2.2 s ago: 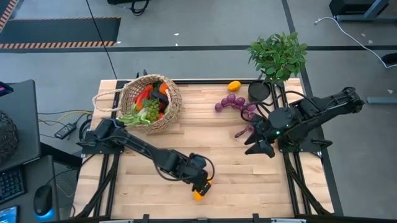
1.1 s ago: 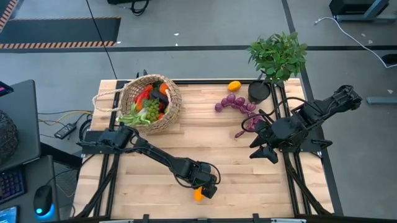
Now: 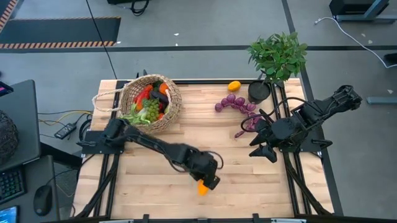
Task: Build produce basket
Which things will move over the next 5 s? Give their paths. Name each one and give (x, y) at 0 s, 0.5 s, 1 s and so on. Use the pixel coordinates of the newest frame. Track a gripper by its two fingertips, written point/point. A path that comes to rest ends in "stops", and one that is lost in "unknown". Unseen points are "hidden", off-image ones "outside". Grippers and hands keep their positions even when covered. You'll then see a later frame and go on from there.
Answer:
yellow-orange pepper: (203, 186) (190, 151) (176, 117) (162, 82) hidden hidden hidden hidden hidden hidden hidden
string of purple onions: (241, 112) (241, 112) (241, 112) (241, 112) (241, 112) (241, 112) (241, 112) (241, 112) (241, 112) (241, 115) (237, 122)
robot's left gripper: (204, 180)/(211, 185) (203, 143)/(209, 148) (187, 106)/(192, 113) (160, 84)/(168, 90) (140, 86)/(151, 91) (149, 90)/(162, 96) (152, 74)/(162, 82) (155, 78)/(164, 88) (155, 78)/(163, 88) (153, 77)/(163, 85) (153, 75)/(162, 85)
robot's right gripper: (250, 156)/(250, 146) (245, 148)/(247, 139) (241, 138)/(244, 130) (238, 132)/(243, 125) (238, 130)/(242, 123) (235, 115)/(242, 109) (221, 112)/(231, 106) (212, 100)/(221, 92) (229, 103)/(235, 94) (234, 109)/(239, 100) (231, 116)/(236, 109)

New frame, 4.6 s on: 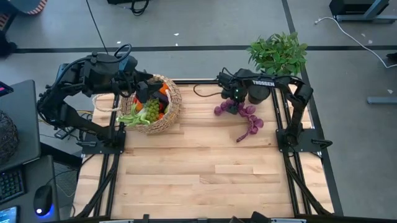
string of purple onions: (241, 115) (236, 123) (222, 105) (208, 87) (192, 67) (171, 45) (155, 53) (152, 60) (149, 67) (143, 74) (142, 82)
robot's left gripper: (153, 76)/(163, 85) (153, 75)/(162, 85) (149, 67)/(160, 79) (136, 59)/(147, 71) (134, 56)/(145, 65) (134, 52)/(146, 62) (129, 48)/(143, 57) (118, 31)/(131, 41) stops
robot's right gripper: (235, 111)/(239, 103) (228, 119)/(233, 113) (211, 121)/(217, 118) (199, 102)/(205, 98) (190, 59)/(196, 55) (176, 41)/(182, 37) (161, 51)/(165, 47) (158, 60)/(162, 54) (156, 62)/(160, 56) (152, 65)/(156, 60) (149, 72)/(153, 65)

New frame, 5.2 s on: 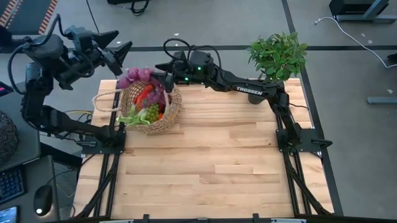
string of purple onions: (143, 85) (148, 92) stops
robot's left gripper: (118, 32)/(131, 42) (120, 33)/(133, 43) (125, 38)/(137, 46) (135, 44)/(146, 51) (135, 44)/(146, 51) (141, 47)/(152, 54) (149, 50)/(161, 56) (151, 56)/(163, 62) (151, 57)/(163, 63) (153, 65)/(164, 72) (153, 66)/(164, 73)
robot's right gripper: (150, 73)/(155, 66) (160, 64)/(168, 56) (194, 70)/(205, 65) (211, 85)/(220, 78) (222, 92)/(233, 83) (228, 90)/(239, 82) (228, 87)/(239, 80) (229, 85)/(241, 80) (229, 90)/(241, 86) (227, 94)/(239, 88) (228, 98)/(239, 92)

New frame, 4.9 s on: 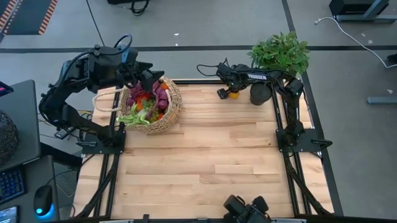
yellow lemon: (233, 93) (231, 94) (229, 94) (213, 84) (194, 81) (180, 81) (166, 81) (163, 79) (160, 79) (156, 80) (145, 80)
robot's left gripper: (153, 65)/(164, 72) (153, 66)/(164, 73) (153, 66)/(164, 73) (151, 61)/(163, 67) (148, 56)/(160, 62) (144, 56)/(155, 63) (147, 61)/(157, 64) (157, 71)/(168, 74) (166, 77)/(177, 80) (165, 79)/(173, 81) (156, 77)/(163, 80)
robot's right gripper: (226, 96)/(238, 91) (229, 100)/(238, 94) (228, 99)/(234, 95) (213, 94)/(219, 90) (192, 89)/(196, 84) (181, 85)/(185, 79) (163, 86)/(167, 78) (158, 87)/(162, 80) stops

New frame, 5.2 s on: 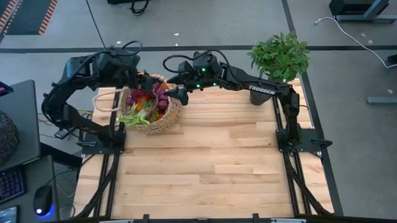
yellow lemon: (140, 81) (135, 85) (140, 108) (135, 110) stops
robot's left gripper: (150, 76)/(157, 80) (138, 75)/(148, 79) (141, 70)/(153, 76) (164, 60)/(170, 66) (185, 71)/(185, 71) (179, 84)/(179, 84) (170, 105)/(170, 105) (147, 109)/(147, 109) (147, 117)/(147, 117) (149, 122)/(149, 122) (152, 126)/(152, 126)
robot's right gripper: (163, 92)/(167, 81) (166, 96)/(170, 86) (172, 98)/(175, 89) (187, 75)/(192, 65) (208, 87)/(210, 79) (231, 93)/(232, 91) (247, 95)/(247, 95) (244, 106)/(244, 105) (243, 105)/(243, 105) (244, 107)/(244, 107) (242, 111)/(242, 110)

